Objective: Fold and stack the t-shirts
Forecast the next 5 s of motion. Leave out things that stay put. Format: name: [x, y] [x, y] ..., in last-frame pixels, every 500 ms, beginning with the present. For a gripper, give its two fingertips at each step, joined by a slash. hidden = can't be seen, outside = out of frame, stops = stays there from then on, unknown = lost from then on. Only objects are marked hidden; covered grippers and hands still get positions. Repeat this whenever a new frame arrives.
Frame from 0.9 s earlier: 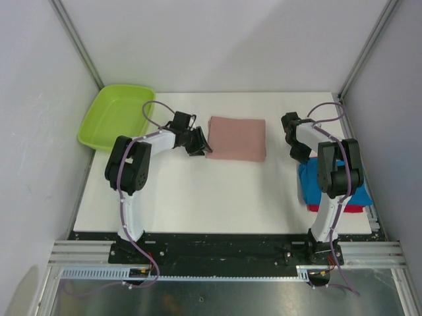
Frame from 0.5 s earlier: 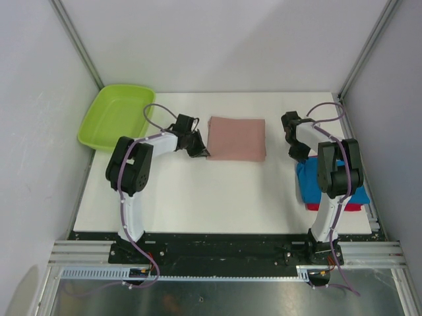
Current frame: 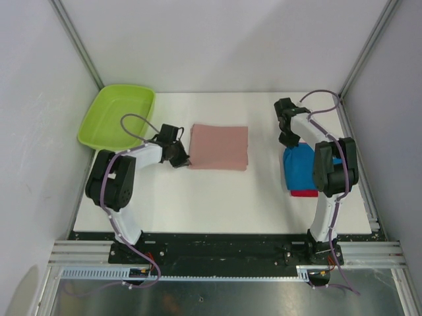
pink folded t-shirt: [219, 147] [202, 155] [201, 155] [201, 155] [201, 155] [197, 155] [196, 155] [195, 155] [196, 155] [200, 155] [210, 151]
blue folded t-shirt: [315, 167] [299, 157] [294, 153] stops
red folded t-shirt: [315, 170] [299, 159] [294, 155] stops
robot's left gripper: [190, 163]/[190, 163] [173, 172]/[173, 172] [172, 173]/[172, 173] [172, 173]/[172, 173] [171, 172]/[171, 172] [164, 166]/[164, 166] [164, 166]/[164, 166] [164, 167]/[164, 167] [166, 167]/[166, 167] [171, 161]/[171, 161] [183, 158]/[183, 158]
robot's right gripper: [291, 148]/[291, 148] [276, 139]/[276, 139] [259, 130]/[272, 137] [232, 129]/[245, 134] [224, 138]/[236, 141] [220, 140]/[232, 143] [218, 142]/[229, 144] [217, 142]/[226, 145] [222, 144]/[222, 144] [225, 141]/[225, 141] [230, 133]/[230, 133]

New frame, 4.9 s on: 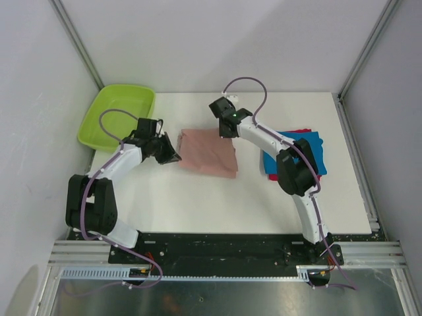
pink folded t-shirt: [208, 152] [224, 140] [258, 137] [285, 138] [296, 142] [298, 143] [297, 144] [295, 146] stops
robot's left gripper: [181, 159]/[181, 159] [200, 146]/[200, 146] [230, 140]/[230, 140] [258, 144]/[258, 144] [269, 148]/[269, 148] [271, 150]/[271, 150] [270, 157]/[270, 157] [268, 164]/[268, 163] [255, 165]/[262, 163] [221, 152]/[229, 149] [215, 151]/[223, 149]
robot's right gripper: [230, 134]/[230, 134] [241, 123]/[241, 123] [278, 112]/[278, 112] [308, 119]/[308, 119] [319, 124]/[319, 124] [322, 125]/[322, 125] [320, 125]/[320, 125] [314, 112]/[332, 120] [294, 116]/[312, 123] [257, 118]/[274, 123] [251, 129]/[267, 129]

